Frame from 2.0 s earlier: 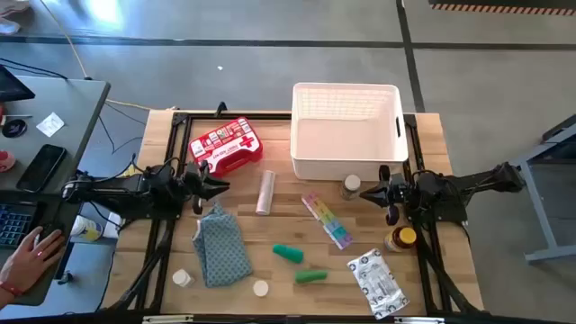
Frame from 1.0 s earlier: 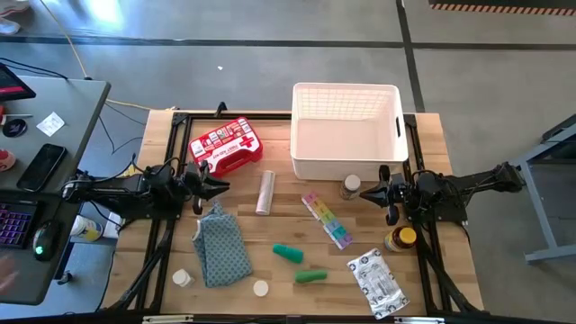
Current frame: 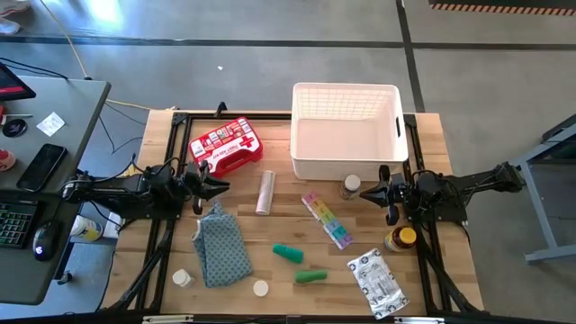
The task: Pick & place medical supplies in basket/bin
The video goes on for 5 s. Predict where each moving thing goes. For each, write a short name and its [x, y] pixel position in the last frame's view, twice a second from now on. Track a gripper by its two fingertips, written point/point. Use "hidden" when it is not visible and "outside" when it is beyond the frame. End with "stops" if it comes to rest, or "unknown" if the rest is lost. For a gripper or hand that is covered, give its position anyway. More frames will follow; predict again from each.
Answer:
robot's left gripper: [230, 184]/[229, 189] [230, 183]/[229, 188] [227, 171]/[227, 175] [240, 160]/[240, 165] [250, 144]/[249, 147] [246, 121]/[247, 121] [250, 126]/[251, 127] [254, 122]/[257, 125] [249, 117]/[252, 121] [249, 124]/[252, 129] [248, 125]/[251, 130]
robot's right gripper: [359, 194]/[359, 194] [359, 194]/[359, 194] [359, 194]/[359, 194] [359, 194]/[359, 194] [371, 167]/[371, 167] [398, 128]/[398, 128] [407, 119]/[407, 119] [354, 146]/[355, 144] [343, 170]/[344, 163] [340, 179]/[342, 170] [335, 169]/[338, 161]

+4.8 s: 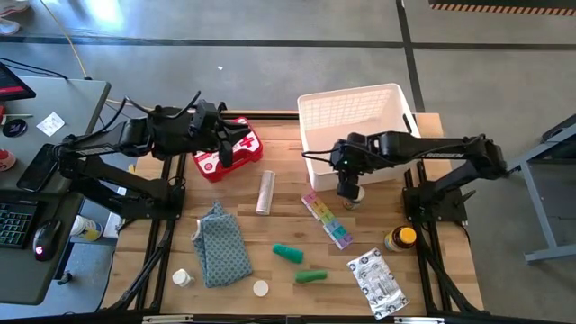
robot's left gripper: [248, 125]/[251, 130] [248, 126]/[251, 130] [250, 134]/[254, 139] [249, 138]/[253, 143] [243, 157]/[247, 162] [229, 152]/[237, 161] [229, 153]/[241, 168] [238, 156]/[247, 169] [236, 158]/[243, 170] [233, 167]/[238, 176] [241, 165]/[244, 171]
robot's right gripper: [338, 173]/[340, 165] [332, 163]/[335, 155] [338, 159]/[341, 152] [335, 164]/[338, 155] [335, 159]/[341, 148] [360, 147]/[364, 137] [364, 148]/[368, 138] stops

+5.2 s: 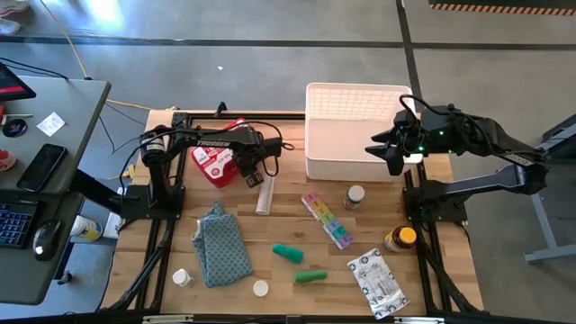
red first aid kit: [227, 152] [225, 151] [238, 127] [277, 111] [316, 94] [347, 84] [347, 102] [346, 111] [343, 115] [340, 121] [341, 132]
robot's left gripper: [241, 165]/[244, 171] [237, 165]/[240, 169] [248, 141]/[250, 146] [274, 110]/[277, 116] [318, 101]/[320, 108] [345, 108]/[347, 114] [348, 124]/[349, 130] [345, 129]/[347, 135] [344, 137]/[345, 142] [336, 134]/[337, 139] [333, 130]/[336, 139]
robot's right gripper: [365, 149]/[369, 139] [366, 149]/[369, 141] [373, 149]/[373, 143] [378, 140]/[377, 134] [387, 126]/[385, 120] [365, 149]/[363, 141] [380, 153]/[377, 146] [376, 157]/[373, 150] [374, 159]/[371, 152] [373, 158]/[370, 151] [367, 161]/[365, 155]

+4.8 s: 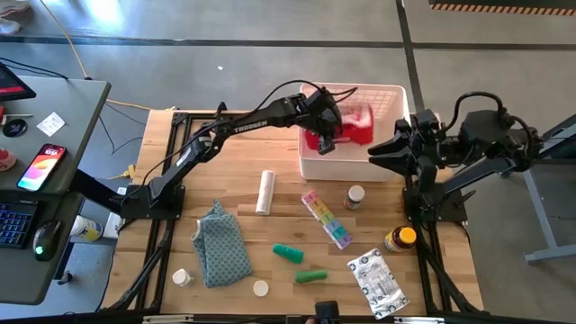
red first aid kit: [338, 127] [345, 139] [345, 139] [345, 139] [345, 139] [345, 139] [345, 139] [345, 139] [345, 139] [344, 139] [359, 136]
robot's left gripper: [334, 130]/[336, 137] [332, 127]/[335, 136] [320, 107]/[323, 115] [286, 100]/[287, 106] [265, 105]/[265, 107] [259, 104]/[259, 108] [260, 99]/[261, 102] [256, 93]/[257, 95] [256, 92]/[257, 94] [255, 90]/[257, 93] [254, 88]/[257, 92]
robot's right gripper: [368, 159]/[366, 153] [365, 152]/[365, 146] [343, 124]/[347, 119] [329, 128]/[333, 125] [333, 120]/[338, 115] [335, 145]/[340, 141] [320, 143]/[327, 136] [314, 142]/[317, 135] [310, 140]/[312, 133] [315, 140]/[316, 136] [332, 137]/[332, 135]

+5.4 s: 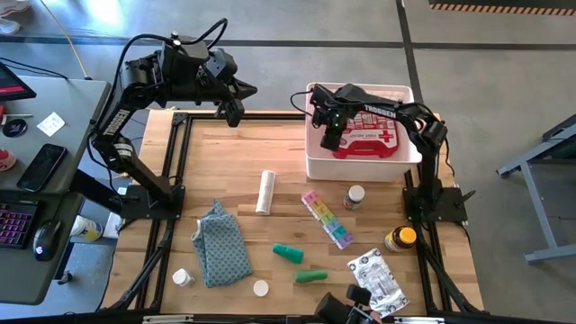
brown bottle with yellow cap: [400, 239] [400, 239] [400, 239] [400, 239] [400, 239] [400, 239] [400, 239] [400, 239] [400, 239] [397, 242] [378, 230]
robot's left gripper: [255, 89]/[256, 91] [254, 88]/[257, 92] [257, 101]/[258, 103] [264, 118]/[265, 122] [267, 112]/[268, 115] [270, 127]/[271, 130] stops
robot's right gripper: [334, 136]/[336, 132] [334, 132]/[337, 124] [338, 137]/[344, 130] [354, 190]/[362, 182] [386, 236]/[388, 223] [420, 245]/[417, 227] [416, 244]/[414, 225] [411, 247]/[410, 229] [406, 246]/[406, 231] [409, 247]/[410, 235] [399, 247]/[401, 236]

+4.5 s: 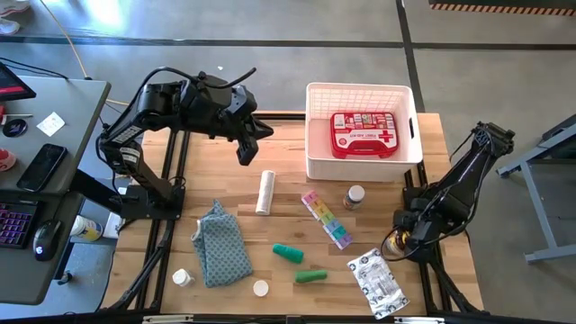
brown bottle with yellow cap: [397, 242] [378, 230] [358, 196] [339, 147] [322, 109] [320, 114] [320, 117] stops
robot's left gripper: [271, 129]/[273, 133] [271, 129]/[273, 133] [277, 123]/[279, 127] [266, 109]/[267, 113] [253, 103]/[254, 106] [241, 112]/[243, 115] [242, 110]/[243, 114] stops
robot's right gripper: [409, 247]/[410, 235] [399, 247]/[401, 236] [351, 174]/[355, 163] [333, 111]/[342, 102] [318, 113]/[326, 105] [315, 112]/[323, 105] [317, 111]/[327, 102] [325, 126]/[336, 117] [325, 130]/[334, 121] [330, 138]/[339, 131] [332, 134]/[342, 126]

